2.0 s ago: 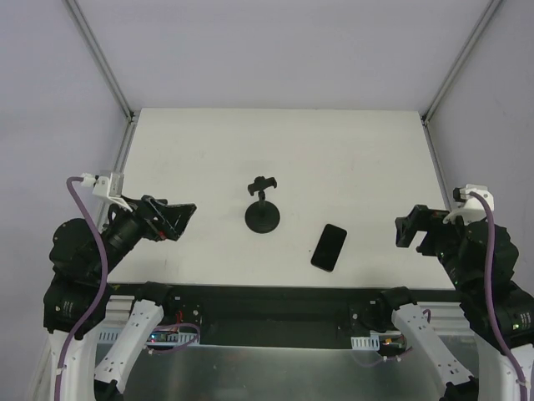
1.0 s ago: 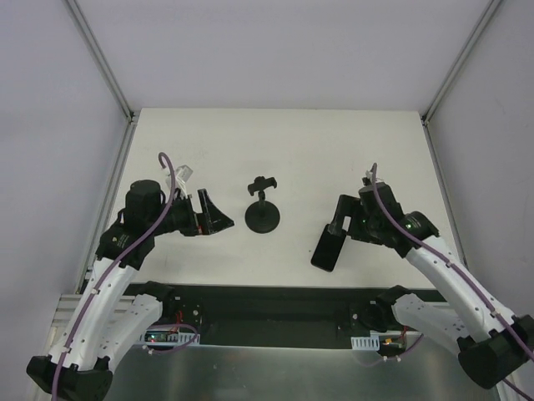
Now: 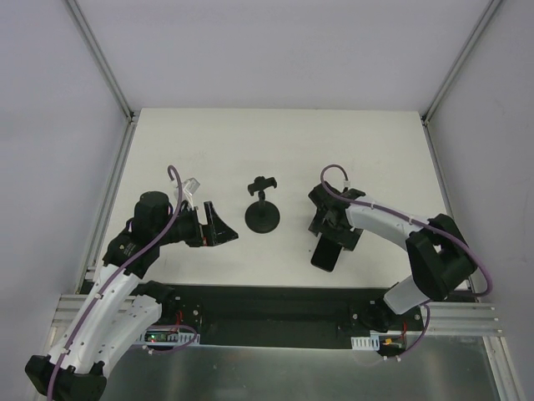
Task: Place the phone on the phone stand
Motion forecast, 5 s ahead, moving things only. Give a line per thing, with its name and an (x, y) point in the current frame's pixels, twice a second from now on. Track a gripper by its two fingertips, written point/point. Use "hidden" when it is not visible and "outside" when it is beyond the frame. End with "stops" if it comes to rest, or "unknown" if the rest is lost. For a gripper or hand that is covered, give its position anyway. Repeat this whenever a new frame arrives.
black phone: (329, 247) (326, 247) (325, 245) (322, 243) (311, 238) (306, 236) (306, 236) (306, 236) (307, 236) (308, 237) (312, 240)
robot's left gripper: (219, 234)/(238, 233) (220, 235)/(239, 234) (227, 239)/(246, 240) (261, 258)/(280, 262) (295, 249)/(312, 252) (286, 246)/(304, 250) (255, 242)/(274, 248) (249, 252)/(266, 258) (247, 260)/(262, 267) (244, 264)/(261, 271) (251, 260)/(270, 265)
robot's right gripper: (319, 235)/(344, 247) (316, 235)/(340, 247) (317, 234)/(337, 243) (316, 238)/(336, 245) (314, 229)/(332, 237) (314, 227)/(332, 233) (292, 227)/(320, 233) (290, 226)/(316, 234) (294, 229)/(319, 238) (296, 230)/(316, 239) (299, 234)/(319, 242)

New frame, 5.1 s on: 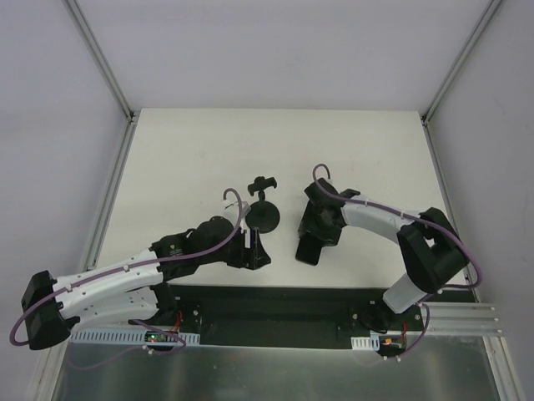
black phone: (313, 241) (309, 242) (305, 236) (297, 242) (286, 243) (283, 236) (279, 229) (276, 222) (273, 232) (271, 235) (265, 236)
robot's left gripper: (253, 255)/(271, 260) (277, 246)/(293, 249) (296, 245)/(302, 246) (290, 252)/(291, 253) (276, 257)/(277, 258) (272, 240)/(272, 240) (274, 230)/(275, 231) (264, 217)/(273, 225) (272, 221)/(275, 224) (273, 225)/(274, 227) (270, 223)/(270, 223)
robot's right gripper: (302, 236)/(322, 243) (299, 234)/(317, 243) (296, 227)/(312, 236) (292, 231)/(312, 231) (297, 251)/(306, 231) (285, 247)/(286, 233) (275, 245)/(275, 241) (277, 249)/(277, 248) (279, 259)/(279, 259) (277, 262)/(277, 261) (276, 265)/(275, 265)

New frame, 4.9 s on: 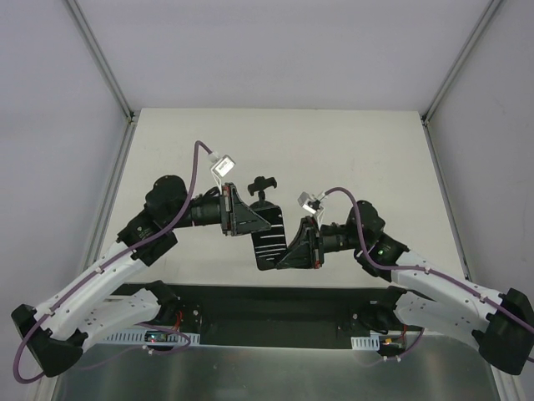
black phone: (269, 237) (247, 232) (218, 232) (217, 231) (221, 231) (237, 224) (270, 206) (280, 209) (279, 208) (266, 205) (255, 194)
black phone stand: (262, 206) (262, 206) (262, 206) (262, 206) (262, 206) (261, 211) (262, 226) (260, 232) (259, 232) (257, 226) (256, 211)
robot's left gripper: (270, 223)/(271, 224) (246, 217)/(247, 218) (217, 218)/(218, 218) (216, 216)/(217, 217) (219, 216)/(220, 217) (232, 213)/(233, 213) (276, 198)/(276, 200) (286, 204)/(286, 205) (283, 200)/(283, 202) (268, 195)/(268, 196) (258, 185)/(259, 186)
robot's right gripper: (276, 264)/(275, 263) (272, 244)/(285, 229) (275, 207)/(296, 199) (274, 192)/(282, 189) (271, 185)/(275, 183) (273, 184)/(273, 184) (270, 199)/(271, 198) (270, 204)/(270, 204) (270, 202)/(271, 202) (271, 199)/(271, 199) (275, 194)/(275, 194)

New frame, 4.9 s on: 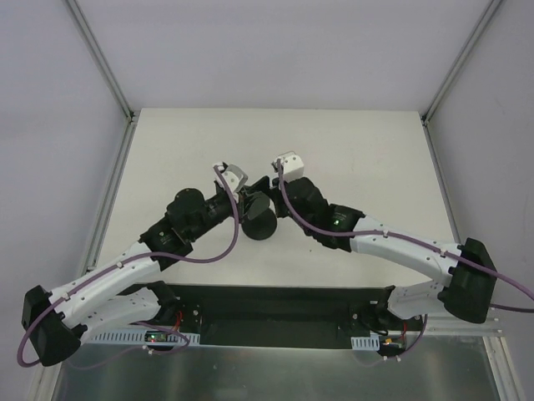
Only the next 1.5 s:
black phone: (258, 197) (240, 176) (197, 156) (180, 147)
black phone stand: (259, 213) (240, 200) (203, 182) (189, 174)
robot's left gripper: (254, 185)/(255, 186) (240, 166)/(242, 167) (190, 143)/(192, 143) (171, 134)/(190, 135)
robot's right gripper: (271, 194)/(272, 193) (263, 218)/(293, 208) (316, 238)/(343, 228) (326, 238)/(354, 228)

